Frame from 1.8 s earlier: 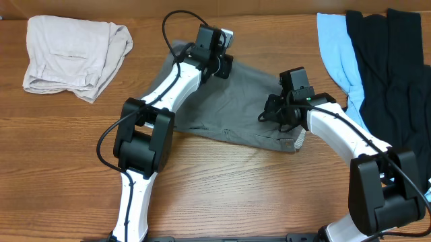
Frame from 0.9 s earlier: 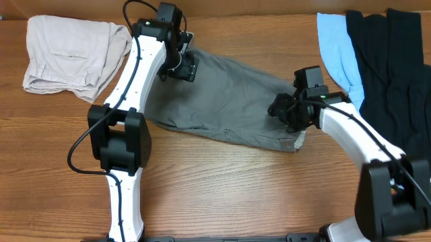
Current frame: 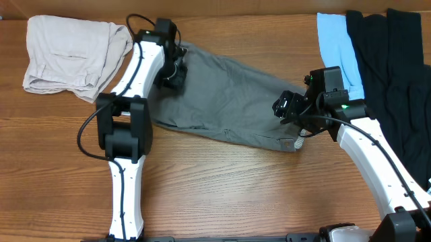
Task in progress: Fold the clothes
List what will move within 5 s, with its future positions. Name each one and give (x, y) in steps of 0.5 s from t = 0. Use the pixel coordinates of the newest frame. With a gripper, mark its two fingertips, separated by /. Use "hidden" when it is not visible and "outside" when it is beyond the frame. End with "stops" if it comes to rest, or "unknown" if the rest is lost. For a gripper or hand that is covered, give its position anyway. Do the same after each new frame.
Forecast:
gray shorts: (218, 100) (219, 104) (219, 108) (218, 108) (215, 108) (214, 108) (213, 108) (212, 108) (229, 113) (240, 108) (218, 110)
robot's left gripper: (177, 87)/(177, 87) (175, 98)/(175, 98) (169, 106)/(169, 106) (154, 106)/(168, 106) (139, 93)/(162, 94) (136, 91)/(154, 91) (144, 98)/(152, 98) (152, 99)/(152, 99) (178, 103)/(178, 103) (187, 103)/(187, 103) (182, 102)/(182, 102)
robot's right gripper: (274, 107)/(297, 118) (274, 109)/(299, 120) (279, 111)/(305, 123) (287, 117)/(314, 132) (284, 117)/(310, 130) (285, 115)/(311, 128) (281, 115)/(304, 125) (291, 121)/(291, 121) (309, 128)/(309, 128) (303, 89)/(303, 89) (233, 87)/(233, 87)

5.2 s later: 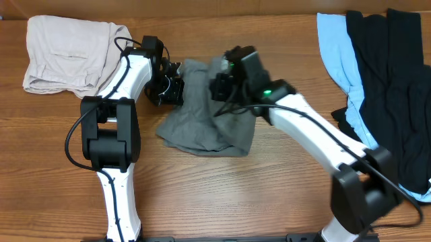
gray shorts: (209, 110) (207, 112) (207, 112) (207, 112) (207, 112) (206, 113) (206, 113) (205, 112) (195, 93) (185, 73) (151, 58)
robot's left gripper: (182, 102)/(182, 102) (178, 107)/(180, 106) (118, 73)/(137, 69) (117, 66)/(132, 63) (119, 65)/(131, 63) (127, 73)/(147, 69) (162, 104)/(183, 103) (173, 108)/(192, 110) (201, 109)/(201, 109) (169, 73)/(169, 73) (106, 40)/(106, 39)
robot's right gripper: (211, 86)/(211, 86) (179, 95)/(199, 97) (197, 105)/(216, 108) (211, 107)/(211, 107) (185, 140)/(185, 140) (200, 108)/(219, 111) (251, 76)/(276, 85) (256, 75)/(282, 84) (260, 77)/(286, 86) (265, 77)/(292, 86) (265, 77)/(292, 86)

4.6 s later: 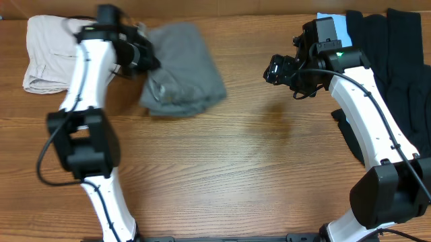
gray shorts: (182, 69) (143, 56) (104, 42) (72, 32) (65, 31) (68, 40) (68, 49) (66, 52) stops
robot's left gripper: (155, 62)/(156, 62) (96, 34)/(96, 33) (74, 8)/(74, 8) (50, 14)/(50, 14) (51, 15)/(51, 15) (54, 17)/(54, 16) (43, 77)/(55, 59) (31, 68)/(35, 66) (56, 71)/(56, 71) (60, 81)/(61, 81) outside/(37, 21)
robot's right gripper: (265, 77)/(292, 86) (265, 77)/(292, 86) (265, 78)/(292, 87) (265, 76)/(292, 85) (265, 75)/(291, 85) (265, 75)/(291, 85) (265, 76)/(292, 85) (265, 74)/(291, 84) (265, 75)/(291, 84) (265, 74)/(295, 83) (302, 43)/(344, 49)

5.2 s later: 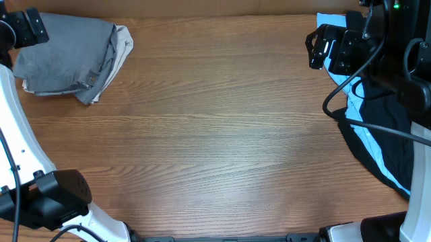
robot's left gripper: outside/(39, 23) outside/(42, 27) outside/(42, 26) outside/(42, 26) outside/(42, 26) outside/(42, 26) outside/(42, 26) outside/(42, 26) (8, 25)/(56, 18) (45, 61)/(100, 61) (107, 120)/(149, 125)
robot's right gripper: (309, 44)/(353, 49) (309, 41)/(353, 46) (320, 65)/(362, 67) (315, 113)/(350, 112) (309, 131)/(342, 130) (308, 135)/(340, 135) stops

